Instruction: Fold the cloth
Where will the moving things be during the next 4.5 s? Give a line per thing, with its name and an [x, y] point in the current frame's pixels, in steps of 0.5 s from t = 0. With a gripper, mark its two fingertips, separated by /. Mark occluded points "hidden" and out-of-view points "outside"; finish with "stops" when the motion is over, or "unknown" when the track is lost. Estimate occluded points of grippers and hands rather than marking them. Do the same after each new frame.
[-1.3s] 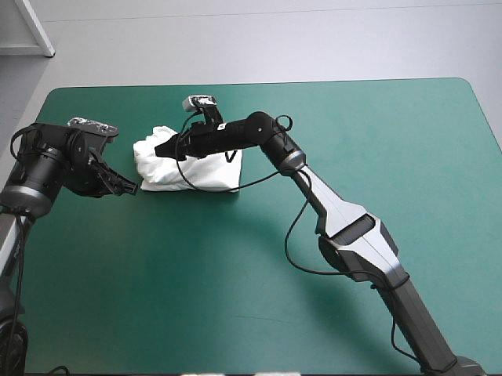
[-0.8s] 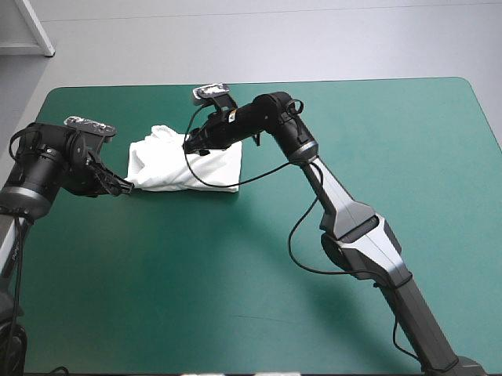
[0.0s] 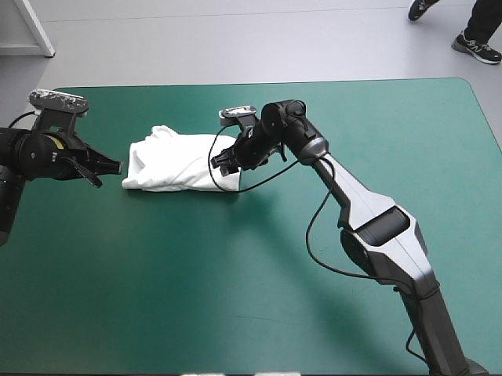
white cloth: [184, 161] [184, 161] [200, 157] [260, 142] [343, 119] [366, 117] stops
left gripper: [96, 163]/[82, 160] [89, 162]/[78, 160] [90, 163]/[79, 160] [90, 164]/[79, 162] [91, 164]/[80, 162] [92, 158]/[82, 156] [94, 143]/[86, 142] [101, 124]/[96, 123] [107, 190]/[102, 189] [113, 255]/[107, 254]
right gripper: [228, 155]/[224, 175] [230, 163]/[226, 177] [247, 157]/[246, 163] [309, 135]/[308, 139] [390, 116]/[390, 121] [413, 109]/[410, 116] [401, 95]/[395, 105] [368, 92]/[365, 97] [373, 172]/[375, 174] [381, 250]/[386, 250]

